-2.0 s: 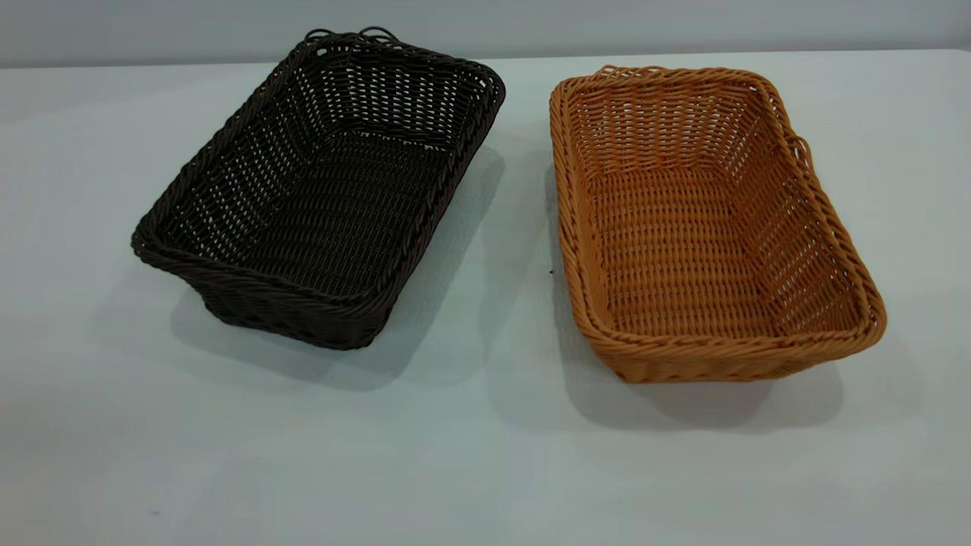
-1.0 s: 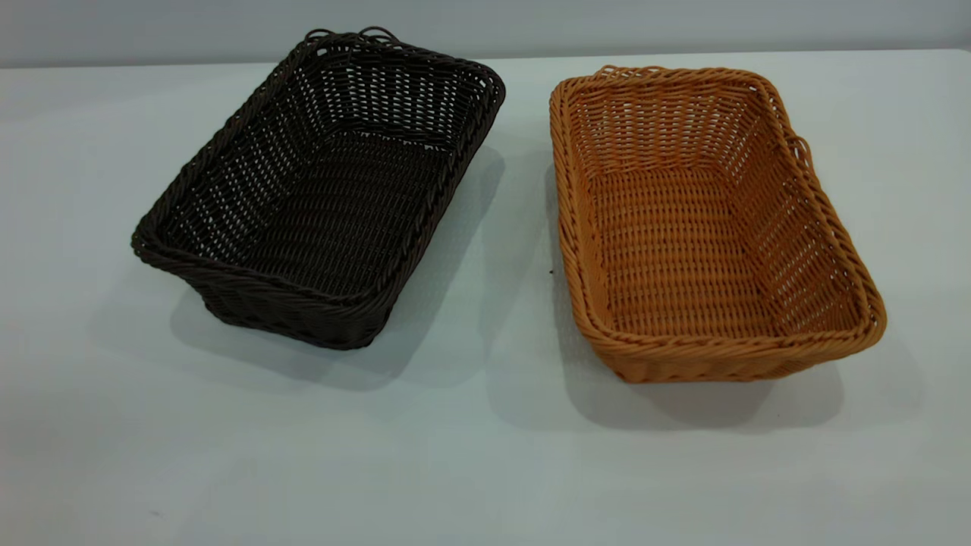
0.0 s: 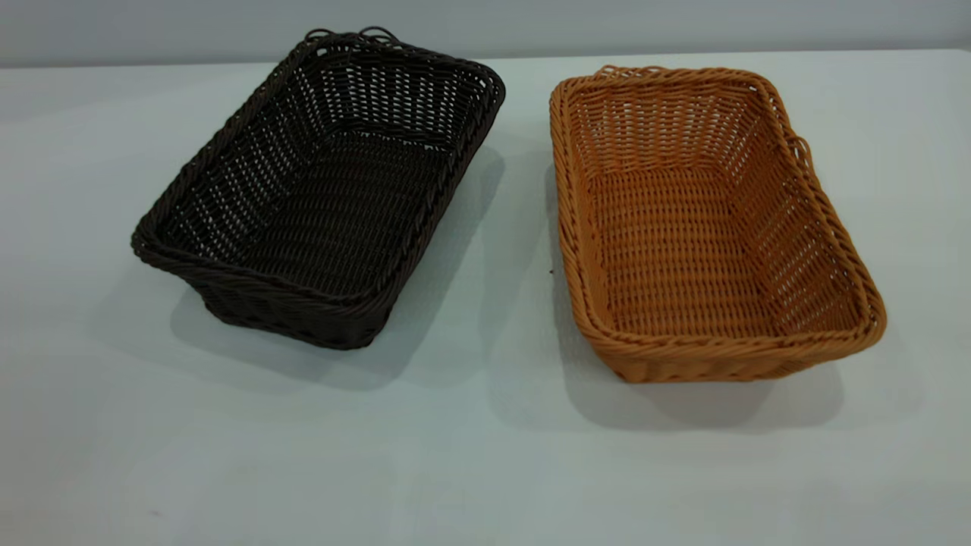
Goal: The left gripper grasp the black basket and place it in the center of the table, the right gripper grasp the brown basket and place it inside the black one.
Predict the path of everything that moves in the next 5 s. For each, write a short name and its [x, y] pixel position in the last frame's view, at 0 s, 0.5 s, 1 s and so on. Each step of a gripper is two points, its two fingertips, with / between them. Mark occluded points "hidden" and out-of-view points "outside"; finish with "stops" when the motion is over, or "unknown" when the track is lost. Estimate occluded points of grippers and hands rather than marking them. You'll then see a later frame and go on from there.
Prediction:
brown wicker basket: [709, 224] [709, 224] [709, 224] [709, 224] [709, 224] [728, 240] [729, 240] [733, 238] [746, 227] [742, 207] [729, 144]
robot's left gripper: outside outside outside outside outside/[33, 90] [155, 227]/[192, 154] [211, 267]/[235, 196] [272, 253]/[297, 187] [310, 274]/[337, 211] [310, 262]/[322, 232] [254, 256]/[260, 246]
robot's right gripper: outside [921, 79]/outside [771, 145]/[808, 228] [651, 291]/[682, 362] [643, 346]/[675, 408] [629, 331]/[660, 391] [634, 331]/[665, 391] [646, 333]/[677, 391] [690, 342]/[721, 398] [716, 356]/[729, 379] [798, 284]/[803, 291]

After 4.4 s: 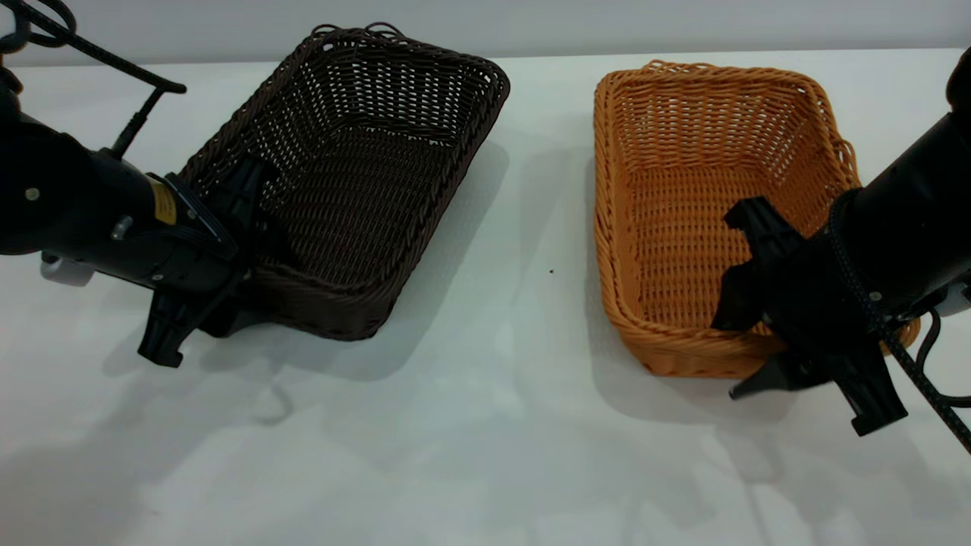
black wicker basket: [329, 182] [334, 182] [338, 182] [343, 182] [435, 226] [470, 213] [492, 239] [500, 231] stops
brown wicker basket: [745, 220] [732, 157] [719, 93] [706, 30] [697, 15] [692, 15] [688, 14] [698, 5] [622, 58] [471, 127] [475, 148]
robot's left gripper: [309, 266]/[326, 224] [282, 259]/[287, 249] [185, 235]/[194, 228] [226, 187]/[236, 184] [321, 259]/[329, 256] [359, 262]/[367, 259] [364, 278]/[390, 264] [342, 132]/[388, 105] outside outside outside
robot's right gripper: [710, 352]/[730, 387] [762, 321]/[767, 328] [898, 151]/[903, 158] [880, 40]/[886, 45] [881, 3]/[887, 9] [881, 5]/[887, 11] outside outside [829, 35]/[836, 38] [662, 135]/[669, 138] [671, 179]/[682, 182]

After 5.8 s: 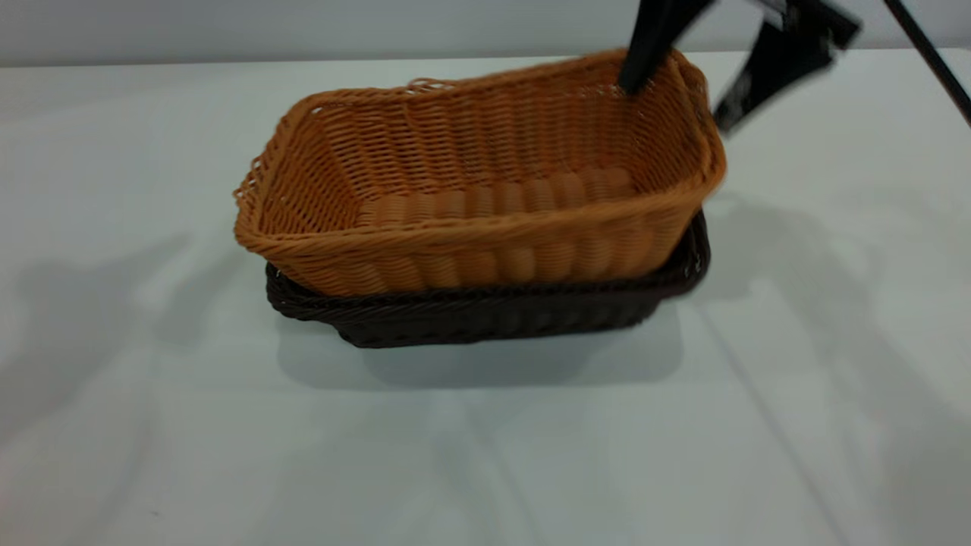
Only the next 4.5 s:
robot's right gripper: [631, 77]/[699, 110] outside outside outside outside outside outside outside outside outside

